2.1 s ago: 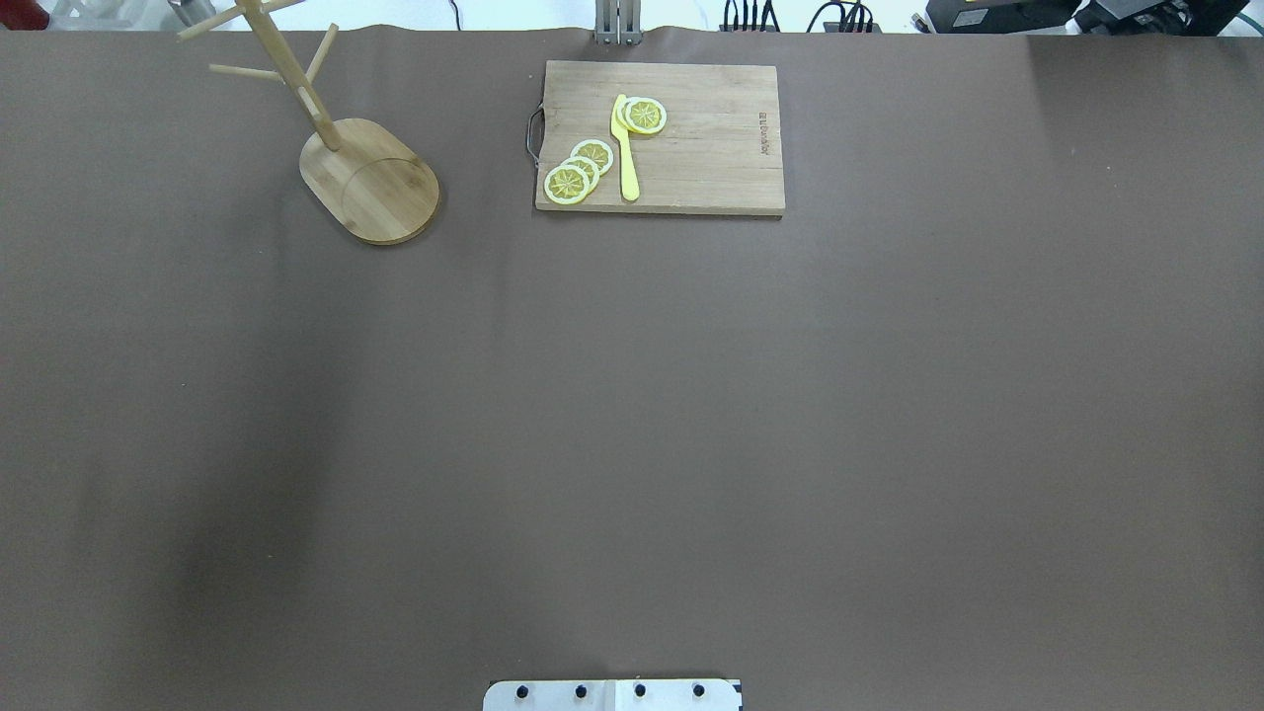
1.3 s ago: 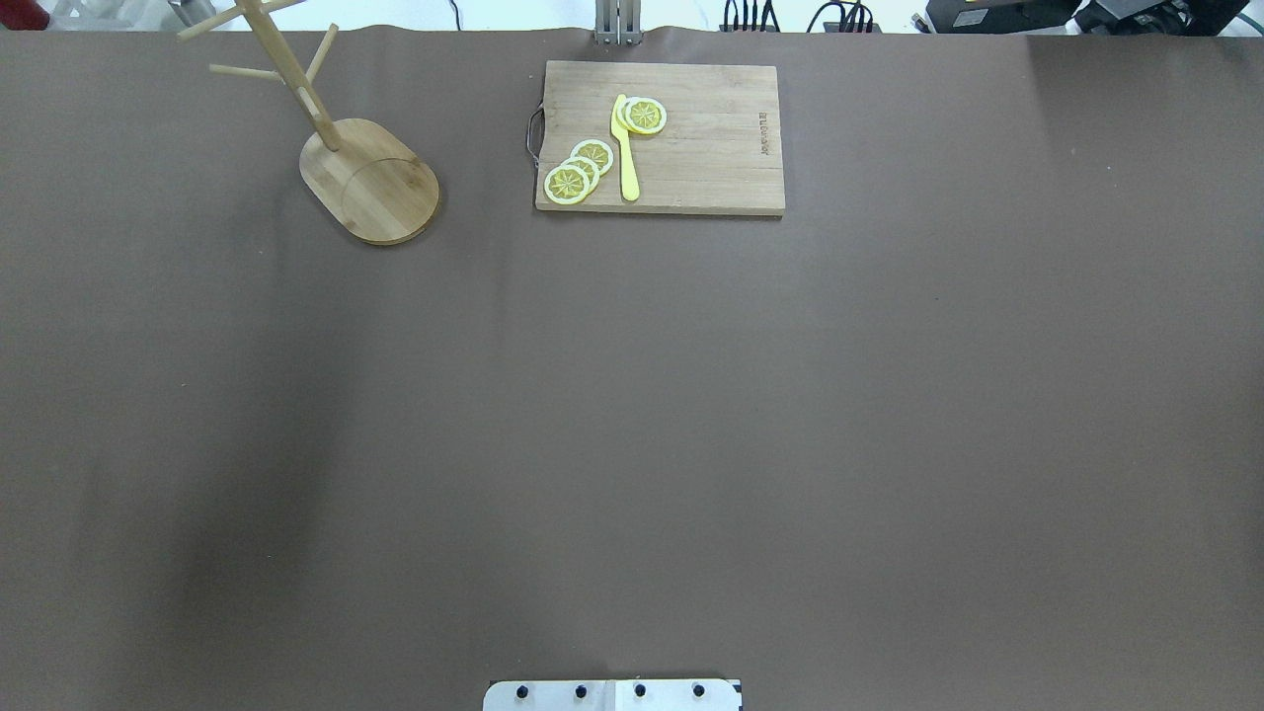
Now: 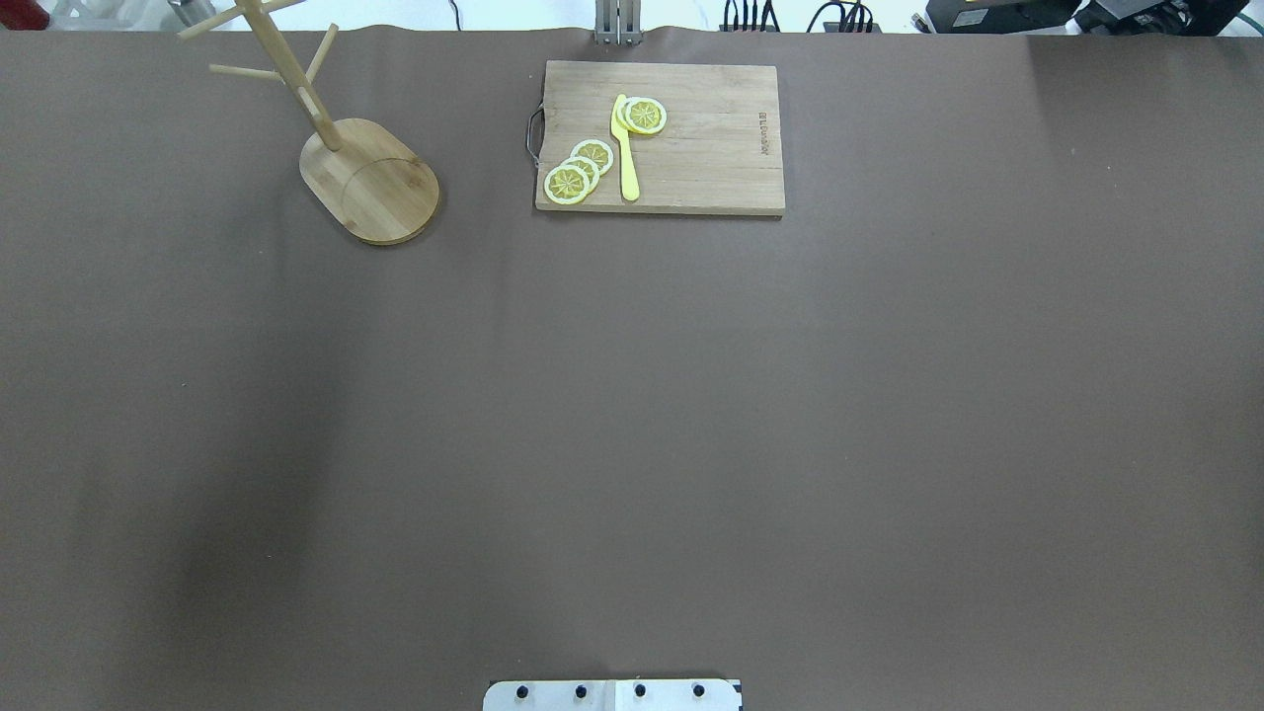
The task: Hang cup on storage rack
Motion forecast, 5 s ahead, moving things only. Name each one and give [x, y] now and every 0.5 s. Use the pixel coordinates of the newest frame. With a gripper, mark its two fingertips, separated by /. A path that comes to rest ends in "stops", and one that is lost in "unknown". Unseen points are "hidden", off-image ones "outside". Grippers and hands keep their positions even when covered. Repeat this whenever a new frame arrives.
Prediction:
blue mug: hidden hidden hidden hidden hidden hidden [1258, 237] [1171, 229] [1073, 227] [933, 261] [823, 311]
robot's right gripper: outside outside outside outside outside outside outside [1220, 213]/[1224, 212] [1119, 215]/[1123, 215] [970, 250]/[974, 250] [851, 303]/[856, 303]

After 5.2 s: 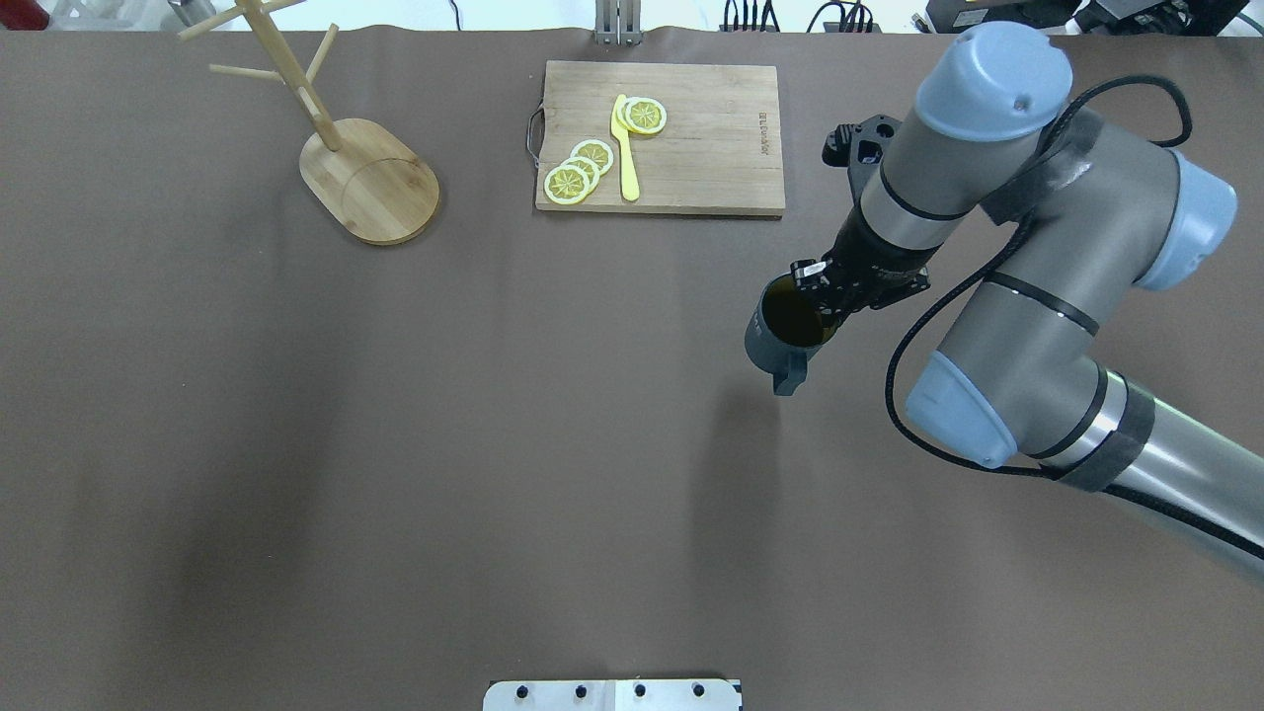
blue mug: [790, 328] [710, 360] [671, 359] [627, 380] [618, 386] [612, 391] stops
robot's left gripper: outside outside outside outside outside outside outside outside/[7, 255] [130, 259]/[167, 279] [331, 261]/[370, 295] [467, 337]/[509, 382]
robot's right gripper: [824, 322]/[828, 322] [747, 362]/[751, 362] [706, 365]/[710, 366] [660, 390]/[663, 393] [636, 413]/[639, 415] [624, 407]/[642, 423] [631, 306]/[690, 362] [811, 236]/[880, 292] [947, 223]/[1023, 264] [1038, 209]/[1116, 237] [1082, 198]/[1161, 221]

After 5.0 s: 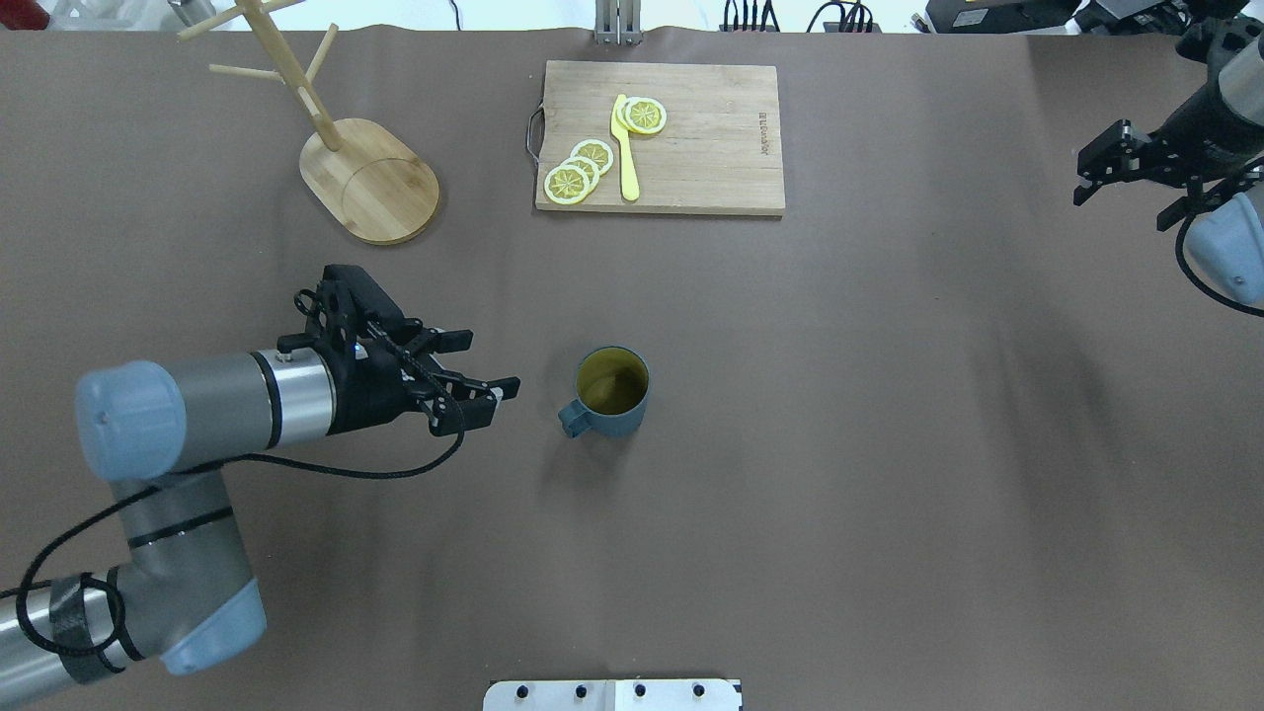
blue mug: [610, 393] [610, 393] [610, 393] [610, 390] [614, 385] [619, 374] [544, 292] [434, 181] [373, 109] [370, 79] [376, 45]
robot's left gripper: [470, 342]/[513, 387] [513, 412]/[558, 457] [544, 407]/[590, 449] [554, 407]/[591, 441] [575, 417]/[587, 428] [582, 415]/[593, 426] [534, 333]/[545, 340] [401, 207]/[409, 206] [314, 131]/[320, 122] [333, 102]/[337, 87] [342, 65]/[340, 46]
robot's right gripper: [1086, 197]/[1165, 220] [1122, 189]/[1202, 208] [1122, 188]/[1202, 207] [1123, 189]/[1203, 208] [1125, 190]/[1205, 209] [1130, 188]/[1211, 207] [1137, 184]/[1218, 203] [1142, 177]/[1223, 197] [1144, 172]/[1225, 192] [1149, 174]/[1232, 194] [1153, 177]/[1236, 195]

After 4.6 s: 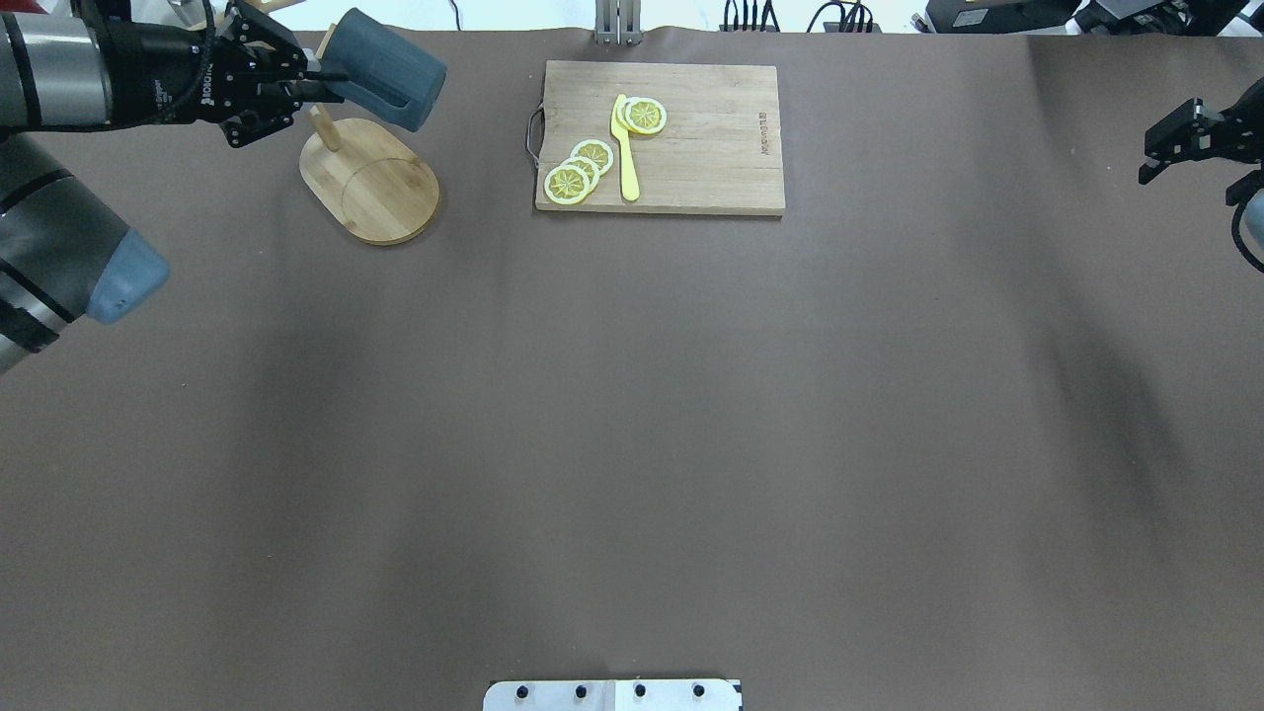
blue mug: [379, 69] [376, 39] [347, 9] [360, 0] [379, 3] [351, 1] [346, 0] [355, 0] [344, 0] [340, 0] [330, 1]
robot's left gripper: [342, 91]/[345, 75] [337, 58]/[335, 38] [300, 24]/[292, 3] [320, 6]/outside [345, 27]/[336, 6] outside [318, 0]/outside outside outside outside [298, 17]/outside

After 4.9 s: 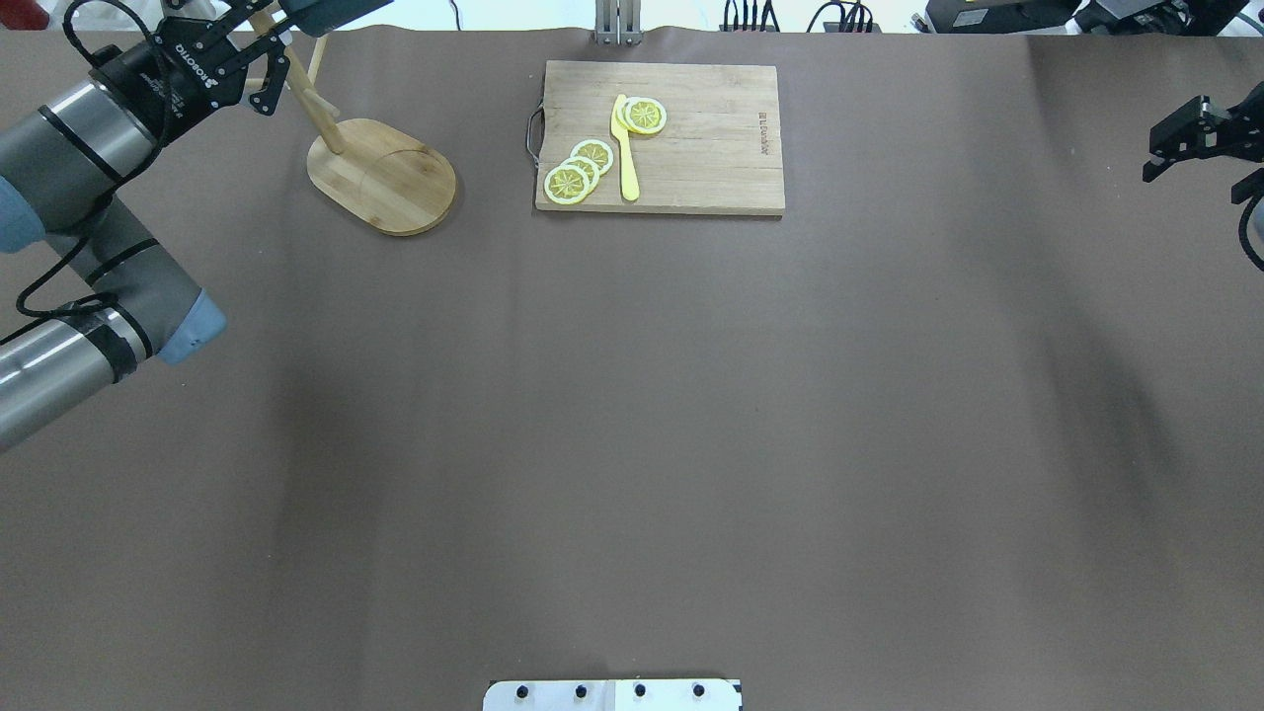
blue mug: [332, 0] [325, 6] [319, 12] [313, 17] [318, 17] [324, 16] stops
robot's left gripper: [303, 10]/outside [289, 36]/[275, 17] [287, 45]/[275, 27] [282, 43]/[269, 24] [281, 47]/[269, 28] [286, 56]/[275, 37] [293, 71]/[270, 30] [266, 66]/[239, 13] [157, 66]/[129, 7] [98, 98]/[70, 26] [39, 88]/[36, 32]

